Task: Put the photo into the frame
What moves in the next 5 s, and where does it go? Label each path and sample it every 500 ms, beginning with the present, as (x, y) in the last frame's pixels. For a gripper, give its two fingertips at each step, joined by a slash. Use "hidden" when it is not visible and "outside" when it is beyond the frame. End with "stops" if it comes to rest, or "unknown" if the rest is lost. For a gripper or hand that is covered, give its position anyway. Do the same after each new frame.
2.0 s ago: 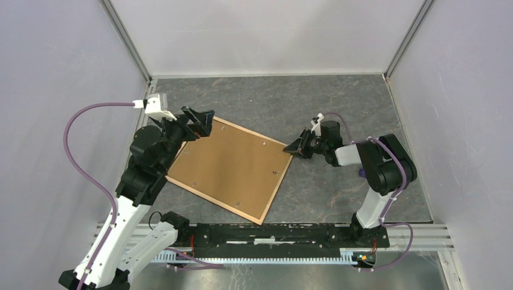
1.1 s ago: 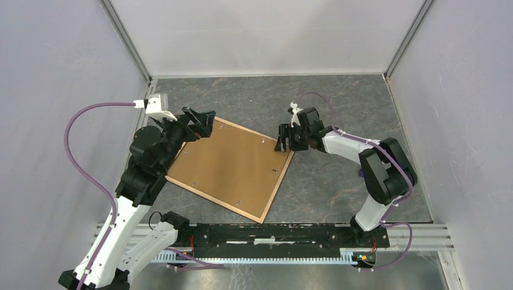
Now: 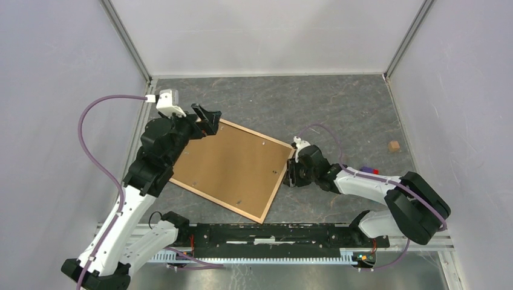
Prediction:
wooden picture frame: (232, 164) (232, 164) (217, 158) (215, 157) (220, 158) (231, 159) (238, 161) (243, 163) stops
robot's left gripper: (197, 114)/(219, 111) (205, 117)/(226, 114) (161, 130)/(179, 115) (161, 131)/(178, 119) (168, 145)/(183, 132) (189, 149)/(199, 133) (194, 147)/(211, 134) (236, 168)/(251, 159) (220, 158)/(239, 151) (182, 148)/(200, 141) (190, 154)/(200, 151)
robot's right gripper: (284, 181)/(291, 180) (279, 181)/(286, 180) (267, 172)/(282, 168) (265, 171)/(281, 166) (270, 170)/(285, 165) (279, 168)/(296, 164) (290, 163)/(308, 156) (291, 165)/(305, 158) (289, 165)/(303, 159) (293, 162)/(303, 158) (293, 160)/(306, 155)

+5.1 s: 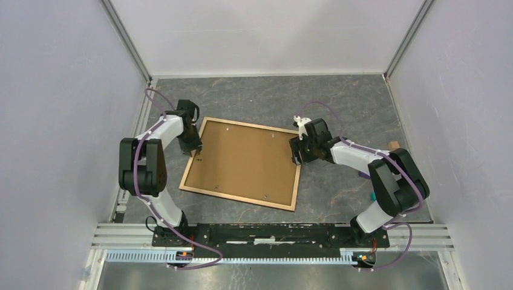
robot's left gripper: (192, 156)/(198, 154) (182, 155)/(196, 151) (190, 156)/(197, 154) (191, 156)/(196, 154) (191, 156)/(196, 154) (191, 156)/(196, 154) (189, 162)/(194, 159) (189, 162)/(194, 159) (194, 143)/(208, 138) (205, 177)/(225, 166) (232, 200)/(242, 184)
robot's right gripper: (294, 160)/(306, 155) (292, 163)/(305, 158) (294, 162)/(306, 158) (291, 161)/(304, 157) (293, 154)/(303, 152) (299, 152)/(301, 152) (293, 152)/(300, 152) (297, 153)/(300, 153) (300, 156)/(305, 157) (286, 131)/(304, 120) (277, 132)/(287, 121)

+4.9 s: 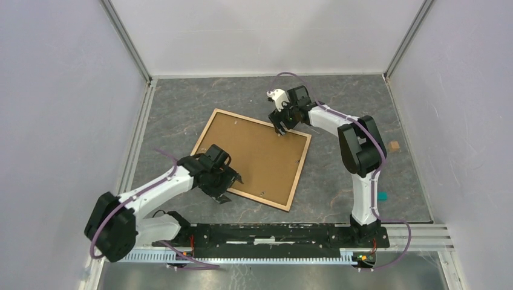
wooden picture frame: (248, 156) (249, 159) (254, 151) (254, 151) (254, 151) (254, 150) (255, 148) stops
robot's left gripper: (231, 199)/(241, 183) (234, 198)/(243, 183) (215, 166)/(229, 157) (210, 163)/(220, 158) (213, 164)/(219, 160) (213, 163)/(219, 160) (213, 162)/(219, 159) (215, 147)/(219, 145) stops
robot's right gripper: (276, 131)/(287, 120) (281, 143)/(290, 137) (290, 162)/(303, 161) (291, 158)/(306, 157) (292, 158)/(304, 158) (301, 156)/(302, 156) (295, 155)/(302, 151) (286, 169)/(298, 166) (285, 132)/(304, 130) (283, 116)/(301, 119) (284, 116)/(299, 119)

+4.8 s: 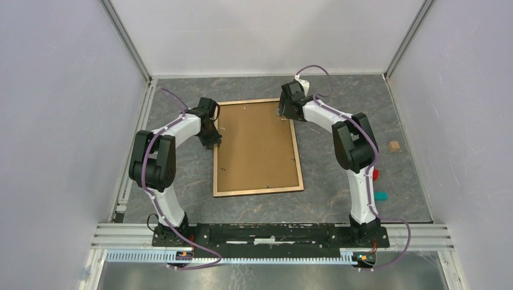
robot's left gripper: (214, 148)/(218, 146) (214, 148)/(218, 146) (214, 148)/(218, 146) (214, 148)/(218, 146) (214, 148)/(218, 146) (220, 135)/(224, 134) (219, 125)/(235, 123) (206, 155)/(227, 147) (223, 185)/(241, 175) (226, 188)/(245, 179) (224, 186)/(239, 178)
robot's right gripper: (283, 114)/(299, 117) (284, 117)/(296, 119) (289, 120)/(294, 120) (292, 119)/(295, 119) (292, 148)/(306, 146) (280, 169)/(293, 167) (268, 179)/(284, 173) (285, 120)/(307, 113) (282, 98)/(301, 91) (286, 108)/(302, 102) (299, 123)/(308, 120)

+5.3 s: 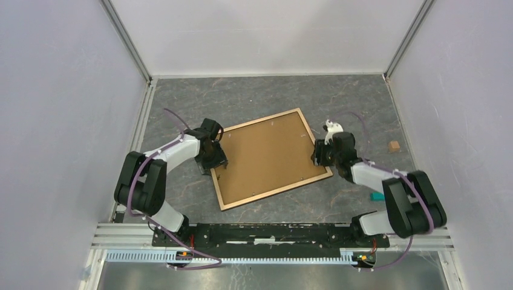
wooden picture frame: (265, 155) (264, 155) (264, 155) (264, 155) (264, 155) (264, 156) (264, 156) (262, 156) (251, 150) (248, 151) (248, 152)
robot's left gripper: (212, 174)/(225, 168) (205, 166)/(218, 161) (206, 165)/(215, 162) (206, 165)/(215, 163) (207, 165)/(215, 163) (207, 165)/(215, 163) (207, 165)/(216, 163) (210, 158)/(220, 155) (201, 132)/(220, 127) (186, 158)/(208, 150) (201, 191)/(218, 177)
robot's right gripper: (311, 157)/(322, 156) (308, 147)/(328, 144) (304, 140)/(323, 139) (304, 135)/(322, 136) (306, 136)/(314, 136) (310, 137)/(315, 136) (305, 147)/(320, 143) (303, 169)/(317, 167) (285, 180)/(299, 176) (292, 140)/(311, 135) (284, 123)/(300, 119)

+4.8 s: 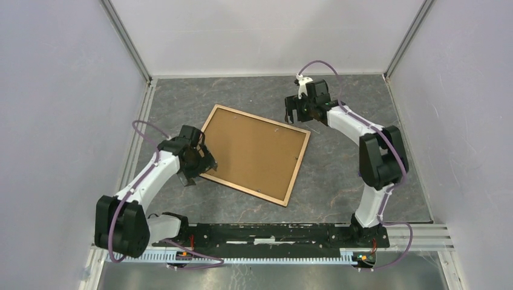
wooden picture frame: (248, 151) (248, 153) (252, 157) (253, 159) (253, 159) (253, 159) (253, 159) (256, 157) (259, 154) stops
robot's left gripper: (196, 183)/(214, 170) (206, 184)/(221, 172) (205, 169)/(221, 159) (206, 168)/(222, 159) (207, 169)/(223, 160) (207, 169)/(223, 160) (207, 169)/(223, 160) (213, 164)/(228, 155) (215, 147)/(231, 137) (207, 150)/(225, 142) (210, 152)/(227, 144)
robot's right gripper: (286, 119)/(304, 115) (284, 134)/(298, 130) (293, 162)/(309, 158) (294, 154)/(308, 148) (290, 150)/(303, 145) (289, 148)/(300, 143) (294, 145)/(294, 145) (299, 152)/(299, 152) (292, 152)/(307, 148) (286, 126)/(303, 119) (285, 128)/(301, 122)

